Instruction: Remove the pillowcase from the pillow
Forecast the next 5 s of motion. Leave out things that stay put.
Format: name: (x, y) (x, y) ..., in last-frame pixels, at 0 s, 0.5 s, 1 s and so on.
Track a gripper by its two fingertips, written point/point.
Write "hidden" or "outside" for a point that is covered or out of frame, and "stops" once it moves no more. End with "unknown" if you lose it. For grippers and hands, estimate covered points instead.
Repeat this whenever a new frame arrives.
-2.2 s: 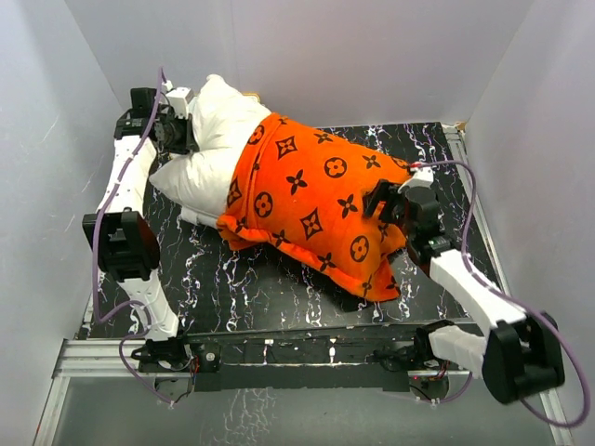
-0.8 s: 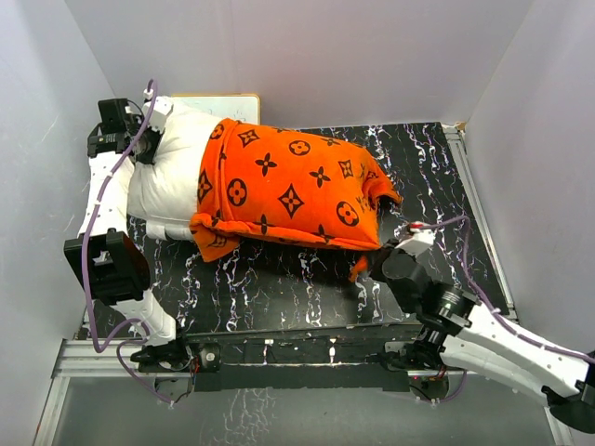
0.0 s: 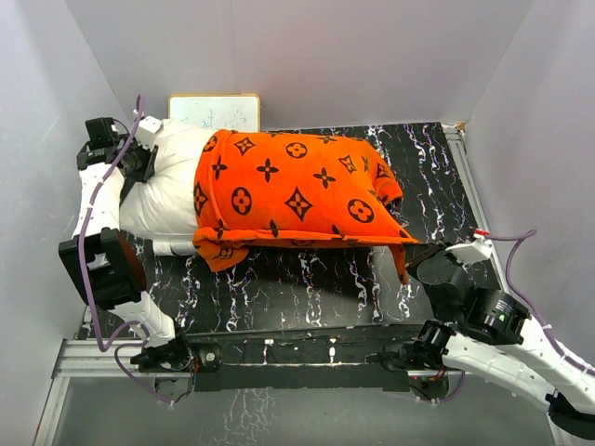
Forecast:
white pillow: (249, 188) (268, 196) (270, 198) (269, 198) (265, 193) (260, 188) (258, 185) (254, 188) stops
orange patterned pillowcase: (294, 193) (311, 200) (310, 202) (306, 202) (299, 199) (291, 195) (287, 193) (281, 197) (274, 205) stops
robot's left gripper: (146, 170)/(151, 173) (134, 188)/(158, 206) (157, 234)/(177, 252) (155, 222)/(177, 244) (165, 223)/(166, 224) (147, 214)/(148, 215) (143, 210)/(145, 211) (138, 205)/(140, 206) (130, 188)/(132, 189) stops
robot's right gripper: (409, 242)/(410, 244) (412, 237)/(414, 239) (401, 234)/(403, 235) (394, 233)/(396, 234) (399, 231)/(401, 232) (404, 234)/(406, 235) (407, 240)/(408, 241) (403, 238)/(405, 239) (347, 244)/(380, 237) (375, 208)/(407, 207) (355, 213)/(382, 203)

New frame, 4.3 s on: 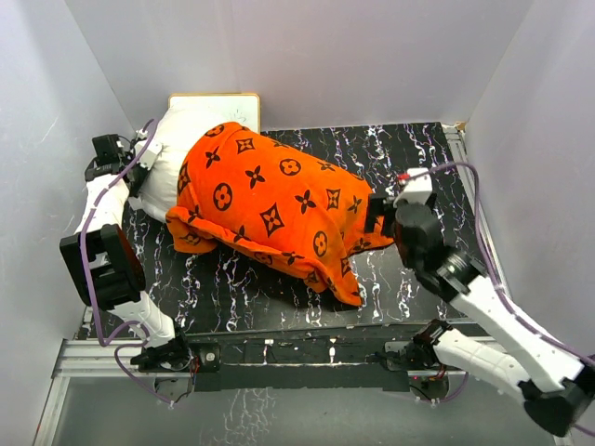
white pillow: (253, 192) (254, 192) (255, 191) (254, 192) (246, 195) (242, 197) (240, 197) (235, 196) (217, 191) (221, 201) (221, 202)
orange patterned pillowcase: (275, 206) (277, 206) (278, 206) (280, 207) (275, 211) (271, 211) (267, 212) (262, 215) (253, 224) (242, 216) (245, 218)
robot's left gripper: (132, 186)/(134, 187) (132, 186)/(134, 187) (134, 182)/(135, 183) (131, 186)/(133, 187) (118, 214)/(130, 221) (120, 138)/(150, 146) (153, 148)/(176, 139) (188, 142)/(194, 126) (197, 111)/(196, 106) (176, 111)/(179, 107) (143, 114)/(175, 115)
robot's right gripper: (368, 208)/(404, 206) (362, 215)/(391, 208) (351, 219)/(368, 213) (389, 204)/(391, 205) (433, 190)/(434, 192) (371, 168)/(383, 173) (323, 189)/(335, 185) (294, 208)/(303, 203) (293, 221)/(302, 216) (294, 209)/(307, 202) (262, 206)/(280, 193)

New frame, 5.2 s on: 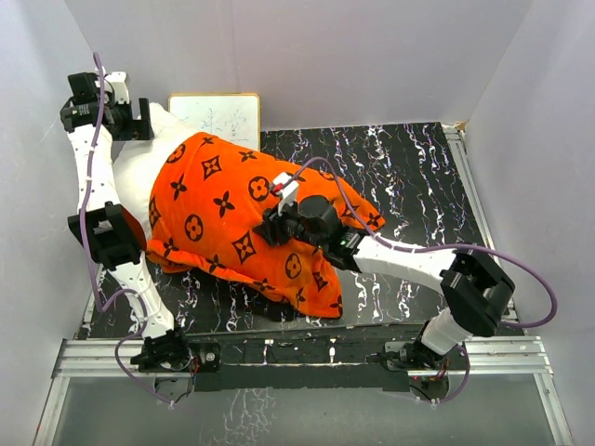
white pillow: (220, 203) (223, 203) (226, 204) (229, 205) (229, 207) (228, 207) (227, 207) (223, 201) (215, 196) (196, 181) (247, 167)
orange patterned pillowcase: (247, 219) (249, 221) (252, 222) (254, 224) (256, 225) (257, 226) (257, 224) (260, 221) (259, 217) (245, 206) (280, 212)
robot's left gripper: (123, 136)/(156, 135) (136, 137)/(162, 128) (157, 152)/(179, 142) (186, 140)/(188, 140) (176, 133)/(177, 133) (175, 134)/(177, 134) (172, 135)/(174, 134) (149, 132)/(151, 132) (129, 137)/(131, 138) (105, 122)/(108, 122) (227, 63)/(229, 65)
robot's right gripper: (254, 228)/(263, 220) (276, 254)/(283, 250) (272, 255)/(279, 251) (299, 234)/(318, 227) (353, 228)/(381, 226) (348, 210)/(371, 195) (346, 213)/(347, 212) (381, 190)/(383, 190) (412, 183)/(413, 184) (414, 175)/(418, 179) (324, 154)/(337, 157)

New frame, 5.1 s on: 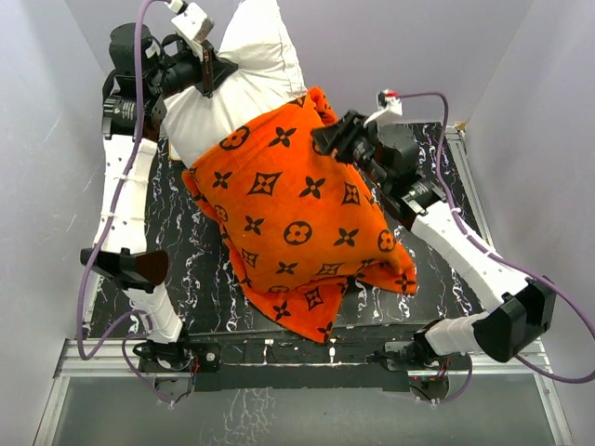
white pillow: (268, 164) (241, 166) (238, 167) (240, 168) (240, 169) (230, 161) (230, 161) (230, 162) (231, 164) (249, 143) (247, 102)
orange patterned pillowcase: (294, 216) (260, 224) (257, 225) (261, 234) (264, 241) (249, 221) (248, 221) (248, 221) (253, 224) (287, 194) (298, 130)
robot's left gripper: (233, 61)/(235, 62) (219, 66)/(221, 68) (216, 68)/(218, 70) (215, 73)/(217, 75) (217, 76)/(220, 78) (198, 58)/(201, 60) (201, 63)/(204, 65) (204, 66)/(207, 69) (211, 76)/(214, 78) (213, 48)/(215, 49) (212, 56)/(214, 57)
robot's right gripper: (313, 131)/(326, 134) (263, 96)/(280, 101) (263, 121)/(275, 123) (282, 150)/(283, 150) (307, 175)/(308, 176) (342, 177)/(350, 178) (228, 214)/(236, 187) (163, 230)/(159, 208) (159, 223)/(153, 202) (225, 188)/(228, 171) (274, 184)/(292, 171)

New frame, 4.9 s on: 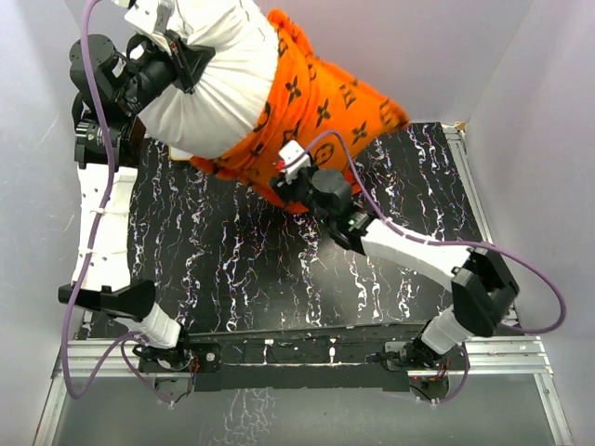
white pillow: (253, 95) (210, 148) (211, 149) (217, 149) (225, 149) (233, 143) (239, 142) (235, 152) (224, 175) (236, 183) (238, 183)
orange patterned pillowcase: (303, 121) (266, 186) (267, 187) (275, 182) (285, 181) (304, 170) (321, 163) (324, 170) (302, 213) (311, 224) (312, 225)
robot's left gripper: (211, 45)/(213, 47) (206, 78)/(208, 79) (205, 79)/(207, 80) (206, 83)/(209, 84) (211, 86)/(213, 87) (210, 88)/(212, 89) (211, 86)/(214, 87) (215, 91)/(217, 92) (215, 107)/(217, 110) (220, 113)/(222, 116) (220, 114)/(222, 117)
robot's right gripper: (271, 176)/(288, 161) (240, 229)/(260, 226) (204, 209)/(222, 216) (200, 207)/(212, 215) (231, 208)/(242, 216) (245, 206)/(250, 210) (282, 215)/(283, 217) (304, 216)/(309, 221) (284, 152)/(305, 146) (277, 130)/(295, 128) (286, 135)/(301, 135)

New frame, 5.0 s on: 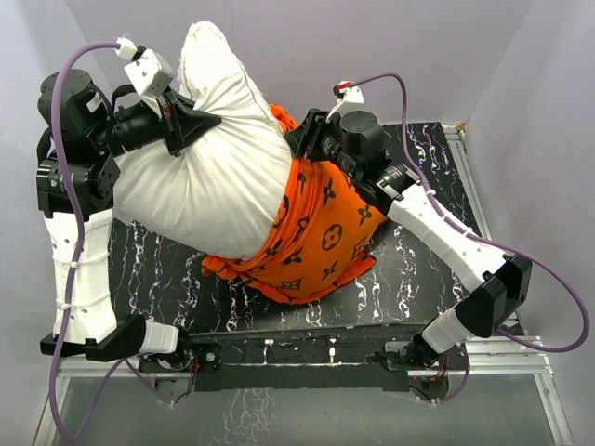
white pillow: (238, 183) (249, 181) (270, 178) (298, 181) (311, 182) (313, 184) (315, 186) (318, 188) (320, 190) (323, 192) (323, 194)
orange patterned pillowcase: (312, 225) (317, 231) (327, 239) (331, 238) (333, 238) (334, 240) (334, 242) (339, 243) (345, 243) (350, 243) (366, 244)
robot's left gripper: (220, 114)/(222, 117) (219, 113)/(220, 115) (214, 96)/(215, 98) (181, 65)/(205, 90) (215, 138)/(242, 153) (229, 148)/(253, 152) (258, 148)/(259, 148) (271, 162)/(273, 165) (256, 182)/(269, 195) (275, 202)/(276, 203) (329, 254)/(327, 269)
robot's right gripper: (287, 135)/(301, 135) (318, 150)/(320, 150) (358, 176)/(360, 177) (370, 157)/(383, 163) (305, 143)/(335, 142) (316, 168)/(347, 167) (322, 174)/(351, 175) (337, 172)/(366, 174) (333, 176)/(363, 176) (328, 163)/(358, 164) (341, 160)/(370, 162)

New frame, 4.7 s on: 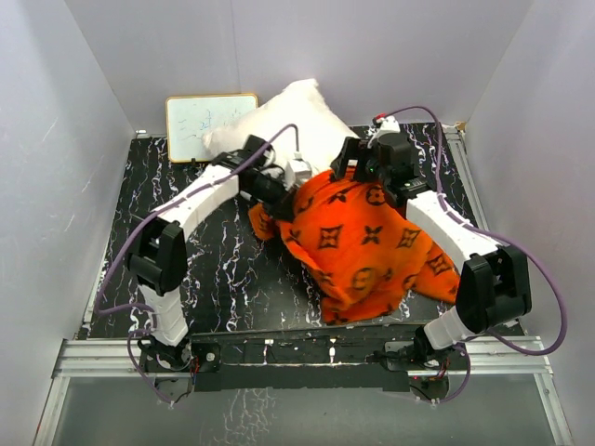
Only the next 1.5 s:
white pillow: (327, 192) (320, 196) (312, 199) (305, 202)
orange patterned pillowcase: (362, 244) (370, 243) (378, 243) (387, 242)
robot's left gripper: (296, 222)/(297, 224) (313, 216)/(317, 227) (193, 164)/(215, 162) (205, 195)/(221, 183)

